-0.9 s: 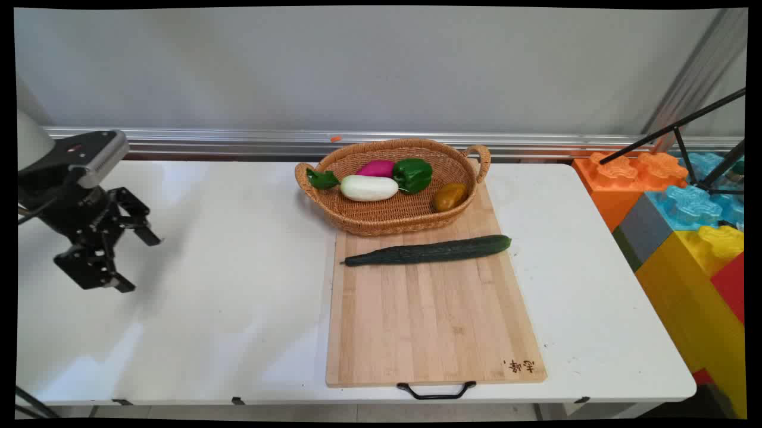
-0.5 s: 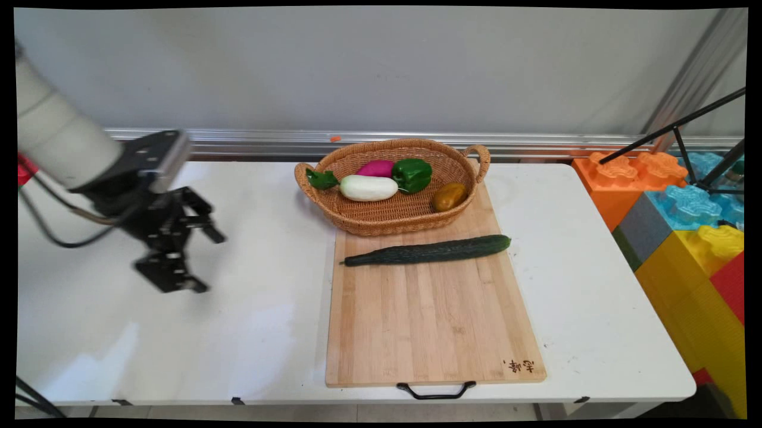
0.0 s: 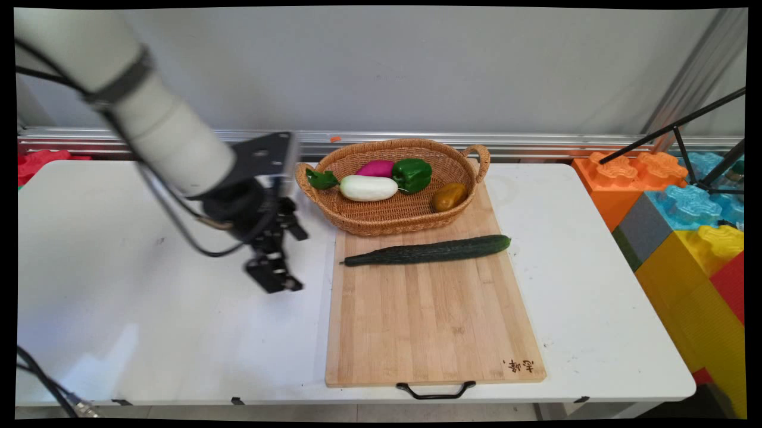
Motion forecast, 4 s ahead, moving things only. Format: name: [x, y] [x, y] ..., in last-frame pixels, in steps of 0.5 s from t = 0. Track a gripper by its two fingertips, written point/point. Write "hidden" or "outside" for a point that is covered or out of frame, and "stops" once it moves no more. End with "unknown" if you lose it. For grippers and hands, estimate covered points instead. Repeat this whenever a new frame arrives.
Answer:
dark green cucumber: [429, 251] [429, 251] [430, 254] [431, 258] [432, 262] [434, 257] [454, 226] [442, 175] [425, 170]
brown potato: [449, 196] [449, 196] hidden hidden hidden [436, 178] stops
purple sweet potato: [377, 171] hidden hidden hidden hidden hidden [362, 176] stops
black robot gripper: [298, 288]/[304, 237] [377, 277]/[375, 230] [396, 277]/[394, 237] [411, 277]/[409, 245] [426, 278]/[424, 253] [427, 273]/[425, 250] [444, 241]/[439, 221] [432, 191]/[427, 171] [416, 182]/[411, 165]

